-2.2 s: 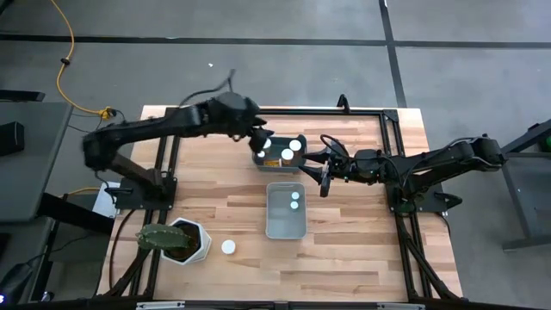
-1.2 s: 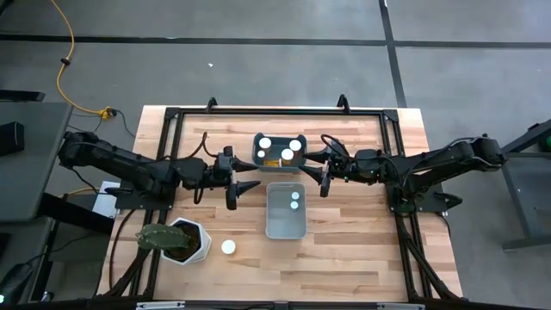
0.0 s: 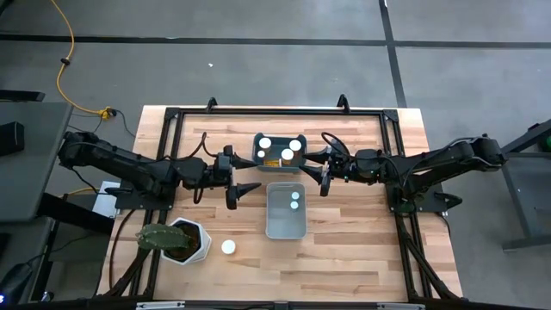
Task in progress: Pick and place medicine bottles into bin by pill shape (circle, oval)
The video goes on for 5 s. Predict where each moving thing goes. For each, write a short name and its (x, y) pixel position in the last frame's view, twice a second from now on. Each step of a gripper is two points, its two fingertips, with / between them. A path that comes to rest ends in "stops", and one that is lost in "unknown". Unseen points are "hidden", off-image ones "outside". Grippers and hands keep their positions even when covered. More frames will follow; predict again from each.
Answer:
amber pill bottle with white cap: (228, 246) (228, 246) (228, 246) (228, 246) hidden hidden hidden hidden hidden hidden (262, 151)
robot's left gripper: (259, 166)/(261, 184) (260, 168)/(262, 187) (245, 192)/(243, 212) (232, 222)/(227, 242) (232, 232)/(227, 252) (229, 241)/(229, 261) (228, 237)/(229, 257) (230, 238)/(230, 257) (230, 240)/(230, 252) (237, 194)/(238, 207) (254, 143)/(259, 155)

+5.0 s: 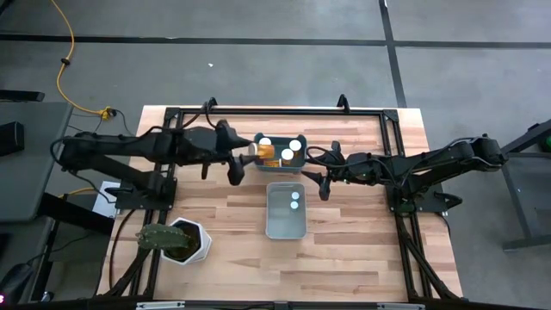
amber pill bottle with white cap: (262, 151) (268, 154) (269, 156) (269, 157) (269, 157) (270, 148) (273, 144) hidden hidden (273, 153) (273, 153)
robot's left gripper: (254, 143)/(259, 155) (262, 150)/(264, 158) (261, 152)/(263, 161) (261, 152)/(263, 161) (262, 153)/(263, 161) (261, 146)/(264, 154) (266, 134)/(272, 143) (266, 148)/(271, 157) (267, 146)/(272, 157) (266, 135)/(272, 148) (262, 134)/(264, 145)
robot's right gripper: (301, 172)/(304, 161) (300, 172)/(303, 162) (300, 172)/(303, 162) (300, 172)/(303, 162) (300, 172)/(303, 162) (299, 162)/(303, 152) (302, 147)/(306, 136) stops

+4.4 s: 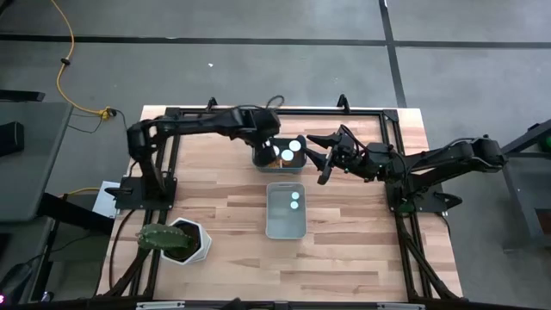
robot's left gripper: (263, 139)/(269, 152) (269, 131)/(272, 144) (247, 146)/(247, 147) (234, 171)/(234, 171) (221, 171)/(221, 171) (221, 183)/(221, 183) stops
robot's right gripper: (302, 147)/(306, 137) (301, 150)/(305, 140) (301, 150)/(305, 141) (301, 149)/(304, 141) (302, 148)/(304, 143) (300, 156)/(300, 156) (299, 165)/(299, 164) (322, 169)/(322, 169) (344, 177)/(344, 177) stops

